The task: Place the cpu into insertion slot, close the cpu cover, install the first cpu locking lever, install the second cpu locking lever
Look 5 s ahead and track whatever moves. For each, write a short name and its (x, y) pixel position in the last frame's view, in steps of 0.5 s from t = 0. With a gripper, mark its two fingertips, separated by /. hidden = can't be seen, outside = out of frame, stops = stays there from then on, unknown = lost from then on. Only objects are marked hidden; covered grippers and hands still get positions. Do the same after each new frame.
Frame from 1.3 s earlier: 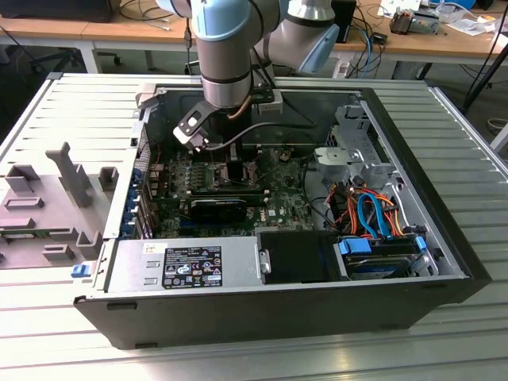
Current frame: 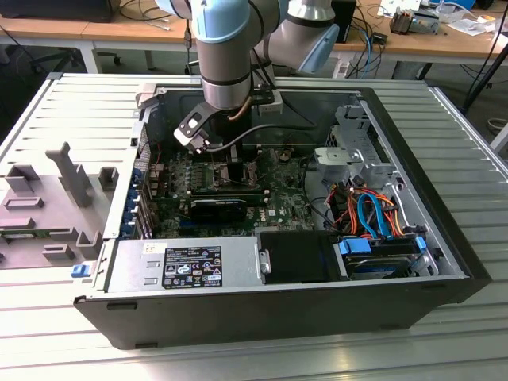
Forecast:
gripper: (237, 184)/(235, 169) (237, 184)/(235, 169) (237, 184)/(235, 169) (237, 184)/(235, 169) (237, 185)/(235, 167) (237, 182)/(235, 164) (236, 178)/(235, 166) (236, 172)/(235, 168) (236, 170)/(235, 169) stops

